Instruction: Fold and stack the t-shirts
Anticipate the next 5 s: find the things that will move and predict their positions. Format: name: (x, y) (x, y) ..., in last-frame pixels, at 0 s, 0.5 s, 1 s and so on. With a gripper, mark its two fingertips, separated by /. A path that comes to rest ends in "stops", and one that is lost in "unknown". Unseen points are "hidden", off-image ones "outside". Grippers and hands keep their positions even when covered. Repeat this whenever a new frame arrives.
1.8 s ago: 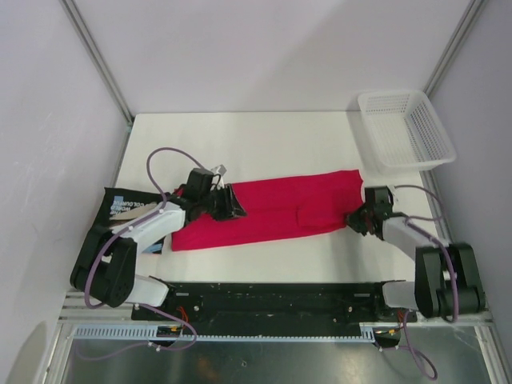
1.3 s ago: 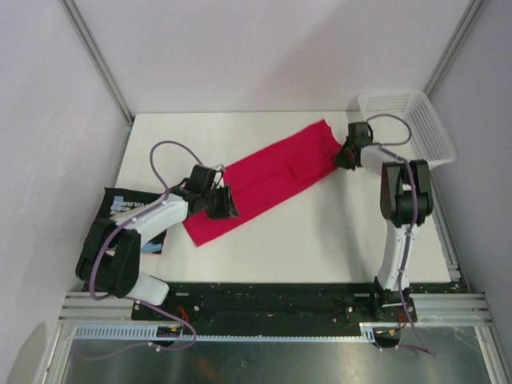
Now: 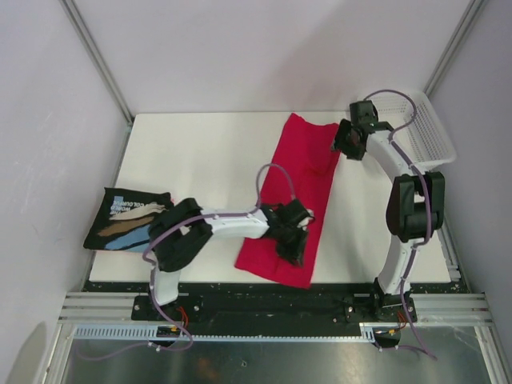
red t-shirt: (295, 202) (297, 204) (299, 206) (299, 206) (299, 206) (299, 206) (299, 206) (301, 200) (304, 183) (304, 176) (304, 172)
robot's left gripper: (296, 265)/(302, 266) (288, 270)/(295, 272) (244, 267)/(251, 268) (239, 268)/(246, 268) (237, 267)/(245, 267) (239, 269)/(247, 270) (245, 271)/(248, 271) (255, 261)/(255, 261) (276, 216)/(276, 216) (282, 179)/(282, 179) (279, 165)/(279, 165)
robot's right gripper: (334, 151)/(348, 157) (332, 208)/(346, 214) (326, 273)/(333, 276) (318, 283)/(326, 288) (316, 283)/(321, 286) (316, 285)/(317, 286) (317, 285)/(317, 285) (312, 271)/(312, 271) (320, 232)/(320, 232) (327, 198)/(327, 198) (330, 180)/(330, 180)

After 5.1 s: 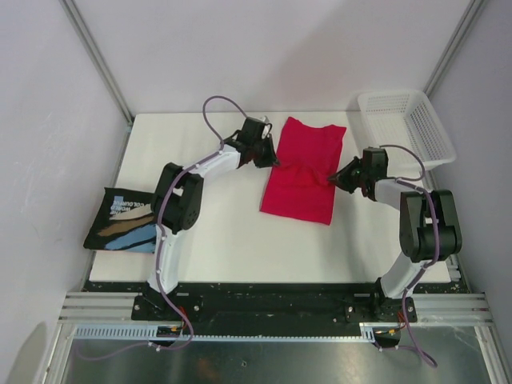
red t-shirt: (304, 171) (304, 171) (304, 171) (303, 173) (298, 182) stops
robot's left gripper: (279, 164)/(279, 164) (266, 163)/(277, 161) (273, 181)/(273, 181) (265, 213)/(265, 213) (260, 226)/(260, 226) (258, 230)/(258, 230) (258, 229)/(258, 229) (258, 229)/(258, 229) (260, 226)/(260, 226) (261, 220)/(261, 220) (257, 221)/(257, 221)
robot's right gripper: (329, 179)/(329, 179) (333, 173)/(338, 179) (322, 175)/(324, 177) (325, 182)/(327, 183) (303, 168)/(307, 169) (295, 182)/(298, 184) (315, 165)/(319, 166) (324, 187)/(327, 188) (328, 184)/(334, 186) (328, 235)/(335, 238) (324, 231)/(331, 235)

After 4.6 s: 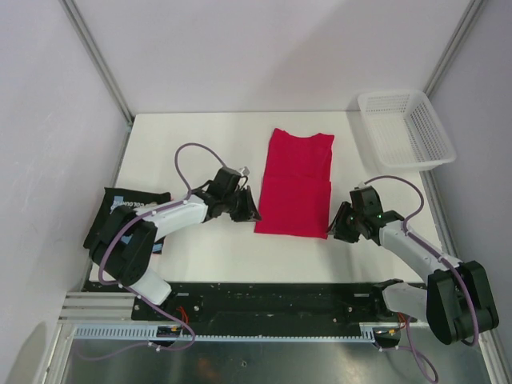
red t-shirt: (296, 186) (297, 186) (298, 187) (298, 187) (298, 187) (298, 187) (298, 187) (296, 202) (293, 217) (293, 200) (294, 183)
robot's left gripper: (260, 218)/(260, 218) (256, 221)/(256, 221) (253, 225)/(255, 224) (259, 235)/(264, 235) (262, 236)/(266, 235) (263, 236)/(265, 236) (265, 236)/(265, 236) (259, 254)/(259, 254) (253, 263)/(253, 263) (258, 197)/(258, 197) (267, 151)/(267, 151)
robot's right gripper: (327, 232)/(334, 236) (322, 237)/(330, 240) (330, 240)/(334, 241) (330, 239)/(335, 242) (330, 236)/(336, 239) (331, 239)/(336, 241) (333, 239)/(333, 239) (331, 251)/(331, 251) (335, 266)/(335, 266) (336, 200)/(336, 200) (331, 157)/(331, 157)

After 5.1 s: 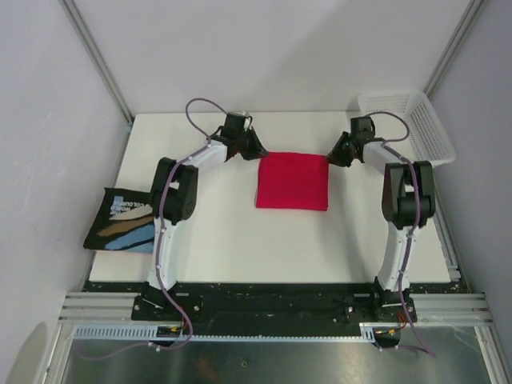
red t-shirt: (293, 181) (290, 181) (290, 181) (299, 182) (307, 185) stops
black printed folded t-shirt: (129, 220) (129, 220) (129, 220) (129, 220) (129, 220) (129, 220) (131, 220) (158, 210) (191, 193) (201, 185) (201, 184)
robot's left gripper: (267, 154)/(267, 154) (255, 142)/(255, 142) (244, 162)/(244, 161) (187, 191)/(195, 185) (162, 203)/(175, 197) (161, 198)/(173, 193) (167, 200)/(167, 200) (190, 197)/(190, 197) (223, 167)/(223, 167) (229, 157)/(242, 152) (265, 191)/(275, 190)
robot's right gripper: (327, 158)/(330, 161) (324, 139)/(333, 144) (306, 176)/(316, 180) (316, 183)/(326, 187) (328, 188)/(338, 193) (328, 187)/(337, 192) (327, 187)/(336, 192) (327, 184)/(337, 190) (329, 184)/(340, 189) (333, 187)/(344, 192) (329, 214)/(334, 216)

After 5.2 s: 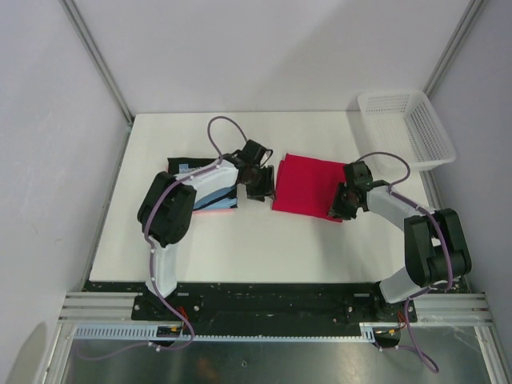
red t-shirt: (310, 186) (310, 187) (305, 191) (279, 204) (270, 207) (268, 205) (271, 202) (264, 186) (245, 171) (219, 168) (202, 174)
robot's left gripper: (266, 200)/(276, 199) (271, 210)/(280, 209) (274, 212)/(274, 212) (241, 229)/(241, 229) (228, 224)/(228, 224) (227, 224)/(227, 224) (236, 211)/(236, 211) (243, 196)/(243, 196) (218, 183)/(218, 183) (182, 183)/(182, 183) (167, 189)/(167, 189)
robot's right gripper: (329, 215)/(333, 217) (328, 215)/(332, 217) (325, 213)/(336, 217) (320, 193)/(334, 200) (295, 188)/(309, 193) (293, 192)/(296, 193) (292, 184)/(292, 184) (295, 166)/(295, 166) (275, 146)/(275, 146) (233, 143)/(233, 143) (222, 144)/(222, 144)

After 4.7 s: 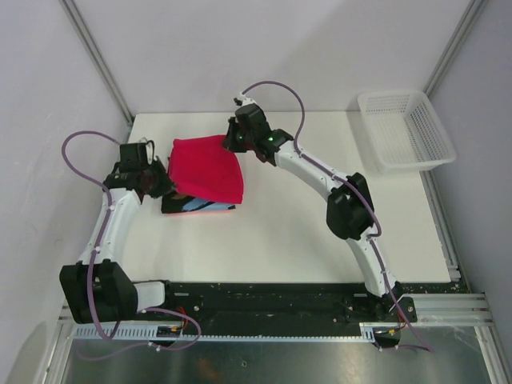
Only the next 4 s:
red t-shirt: (206, 169) (199, 179) (198, 183) (198, 183) (198, 183) (163, 193) (145, 197) (140, 195) (138, 193)
black printed folded t-shirt: (201, 184) (201, 184) (201, 184) (201, 184) (201, 184) (166, 195) (147, 200) (143, 197) (141, 195)
robot's left gripper: (174, 187)/(174, 187) (163, 196)/(163, 196) (152, 198)/(167, 188) (240, 172)/(257, 171) (238, 181)/(254, 179) (201, 197)/(215, 190) (178, 210)/(192, 201) (184, 196)/(199, 189) (231, 198)/(255, 198)
robot's right gripper: (226, 145)/(226, 145) (218, 146)/(220, 146) (239, 137)/(260, 141) (291, 146)/(314, 155) (304, 157)/(327, 166) (294, 168)/(317, 176) (287, 179)/(310, 186) (290, 182)/(313, 189) (307, 184)/(332, 192)

